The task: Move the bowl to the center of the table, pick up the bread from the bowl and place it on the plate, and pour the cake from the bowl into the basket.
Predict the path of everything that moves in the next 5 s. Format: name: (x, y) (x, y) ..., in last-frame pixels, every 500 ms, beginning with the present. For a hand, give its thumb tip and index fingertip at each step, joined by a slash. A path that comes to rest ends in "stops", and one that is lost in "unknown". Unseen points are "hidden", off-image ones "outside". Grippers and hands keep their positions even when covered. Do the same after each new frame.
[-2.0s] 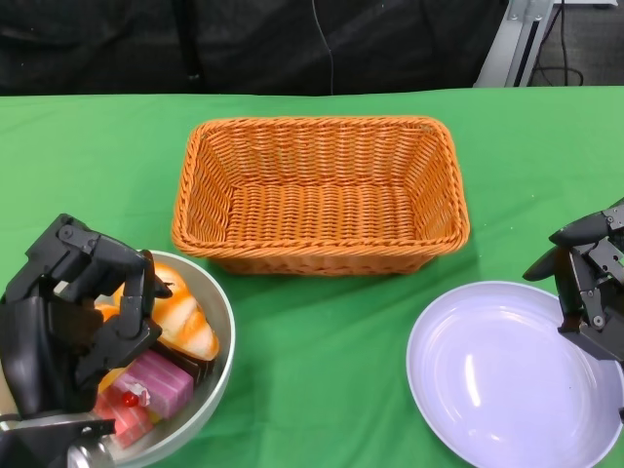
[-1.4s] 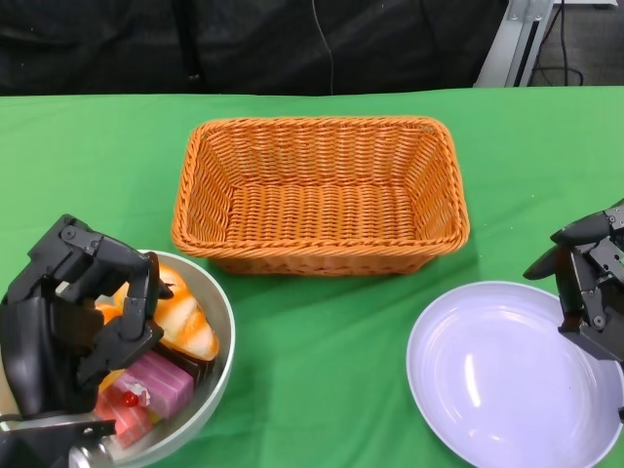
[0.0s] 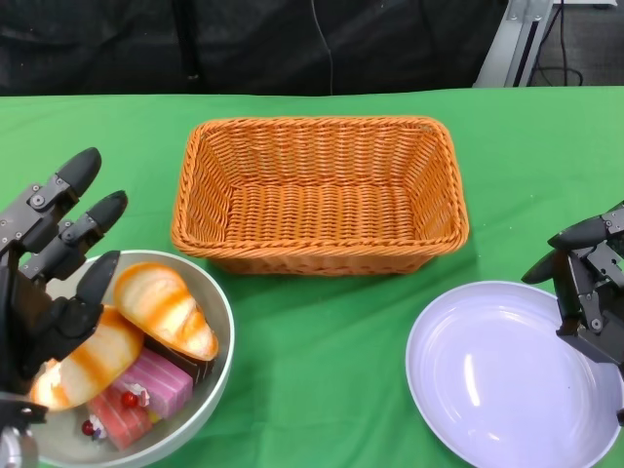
left robot hand: (114, 254)/(95, 152) (67, 253)/(49, 168) (45, 247)/(30, 188) (43, 245)/(29, 198) (40, 245)/(26, 197) (33, 234)/(15, 185) (4, 227)/(0, 190) (14, 257)/(0, 214) (26, 269)/(2, 226) (37, 277)/(8, 235) (44, 279)/(17, 245)

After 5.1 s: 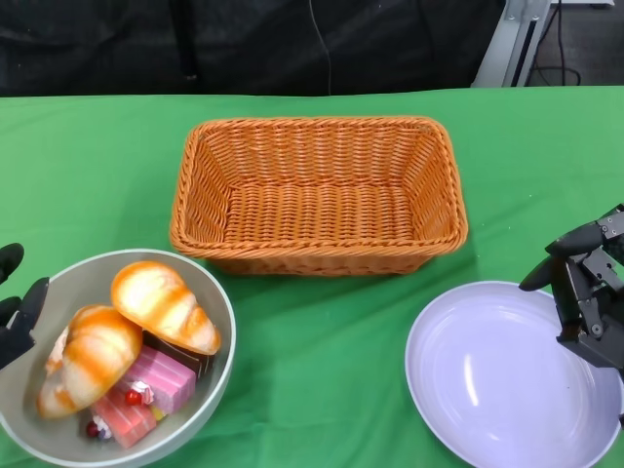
grey-green bowl: (116, 361) (116, 361) (119, 360) (138, 359) (173, 360) (212, 361) (244, 362) (268, 364) (289, 366) (306, 367) (309, 368)
oblong bread roll: (165, 307) (165, 307) (168, 306) (185, 302) (217, 301) (254, 302) (284, 302) (307, 306) (328, 309) (345, 312) (348, 313)
curved croissant: (91, 360) (91, 360) (94, 360) (113, 359) (145, 360) (182, 363) (213, 366) (237, 367) (255, 370) (270, 371) (273, 372)
pink striped cake slice: (159, 379) (159, 379) (163, 379) (182, 376) (215, 376) (252, 377) (282, 378) (305, 382) (324, 385) (340, 388) (343, 389)
red striped cake slice: (122, 414) (122, 414) (126, 414) (146, 412) (178, 413) (217, 416) (247, 418) (269, 421) (287, 424) (303, 427) (306, 428)
chocolate cake slice: (179, 351) (179, 351) (182, 350) (198, 346) (228, 343) (264, 342) (292, 343) (315, 346) (333, 349) (349, 352) (353, 353)
left robot hand: (45, 280)/(19, 247) (56, 277)/(32, 243) (67, 277)/(43, 247) (80, 274)/(57, 247) (115, 280)/(89, 250) (155, 285)/(125, 256) (188, 293)/(159, 260) (208, 296)/(181, 262) (229, 299)/(203, 262) (243, 299)/(217, 260) (223, 283)/(187, 229)

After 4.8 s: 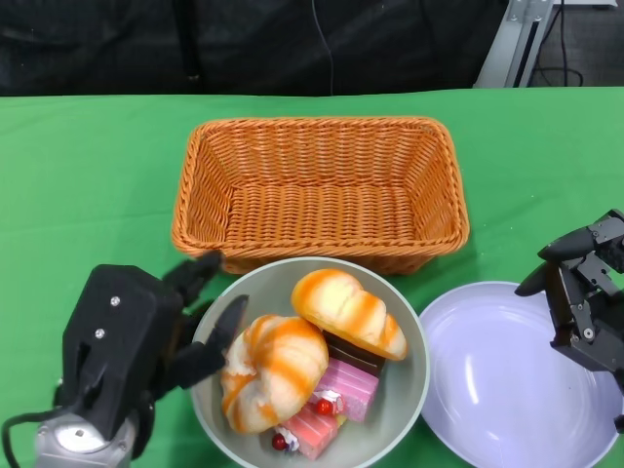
left robot hand: (244, 297)/(216, 255) (192, 261)/(142, 190) (152, 249)/(136, 205) (112, 237)/(129, 220) (124, 245)/(136, 229) (126, 257)/(134, 245) (127, 259)/(132, 250) (134, 257)/(141, 248) (140, 260)/(148, 250) (147, 269)/(158, 258) (154, 274)/(165, 264)
right robot hand: (550, 265)/(540, 254) (550, 265)/(540, 254) (541, 272)/(531, 250) (532, 279)/(522, 245) (507, 287)/(489, 231) (494, 285)/(473, 221) (489, 275)/(467, 206) (437, 300)/(408, 215) (395, 339)/(354, 244) (359, 366)/(313, 266) (343, 379)/(298, 276)

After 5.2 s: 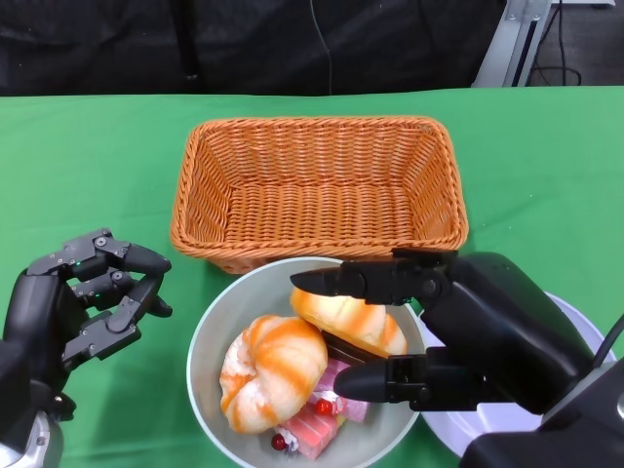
left robot hand: (156, 276)/(168, 266) (158, 277)/(167, 267) (162, 279)/(173, 268) (162, 281)/(173, 270) (162, 284)/(173, 274) (164, 286)/(175, 276) (168, 287)/(178, 276) (173, 288)/(183, 277) (171, 289)/(182, 279) (170, 292)/(180, 282) (170, 295)/(180, 285)
right robot hand: (337, 384)/(293, 280) (344, 383)/(300, 282) (339, 398)/(294, 302) (342, 378)/(302, 286) (347, 379)/(306, 286) (351, 388)/(310, 298) (344, 398)/(301, 310) (341, 406)/(297, 318) (343, 403)/(300, 318) (349, 395)/(307, 311) (350, 391)/(306, 306)

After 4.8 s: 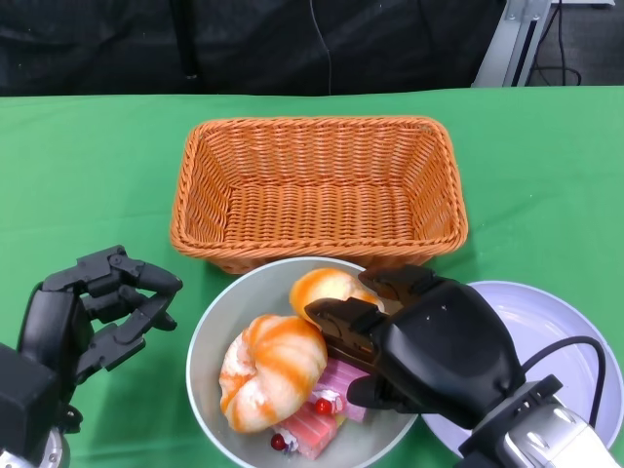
oblong bread roll: (346, 312) (342, 307) (341, 309) (339, 311) (336, 315) (333, 319) (331, 321) (331, 321) (331, 322) (331, 320) (330, 317)
red striped cake slice: (306, 428) (306, 428) (300, 424) (295, 420) stops
left robot hand: (170, 294)/(179, 285) (171, 295)/(180, 286) (172, 297)/(181, 287) (173, 299)/(183, 289) (174, 300)/(185, 291) (176, 302)/(186, 293) (176, 304)/(187, 295) (176, 306)/(187, 298) (176, 309)/(187, 300) stops
right robot hand: (351, 393)/(308, 309) (348, 387)/(303, 301) (345, 385)/(300, 300) (343, 383)/(298, 301) (341, 378)/(296, 311) (340, 373)/(293, 320) (339, 371)/(293, 325) (338, 371)/(293, 326) (337, 371)/(293, 328) (334, 367)/(293, 327) (332, 362)/(294, 328)

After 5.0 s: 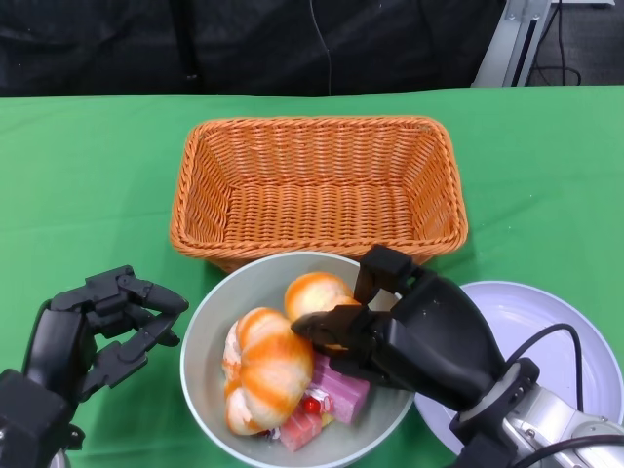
oblong bread roll: (330, 317) (328, 303) (323, 299) (314, 298) (307, 300) (333, 276) (373, 262) (430, 259) (505, 270) (548, 287) (552, 318)
left robot hand: (175, 313)/(186, 305) (173, 315)/(184, 307) (172, 316)/(183, 308) (170, 313)/(181, 305) (170, 311)/(180, 302) (168, 310)/(179, 301) (164, 308)/(175, 299) (159, 307)/(170, 298) (155, 301)/(166, 292) (157, 293)/(167, 283) (159, 290)/(169, 280)
right robot hand: (332, 362)/(294, 328) (327, 349)/(304, 335) (323, 348)/(301, 334) (319, 352)/(295, 337) (321, 358)/(297, 347) (346, 334)/(325, 323) (389, 319)/(371, 314) (451, 309)/(434, 309) (523, 316)/(507, 319) (557, 330)/(543, 333) (558, 358)/(544, 360)

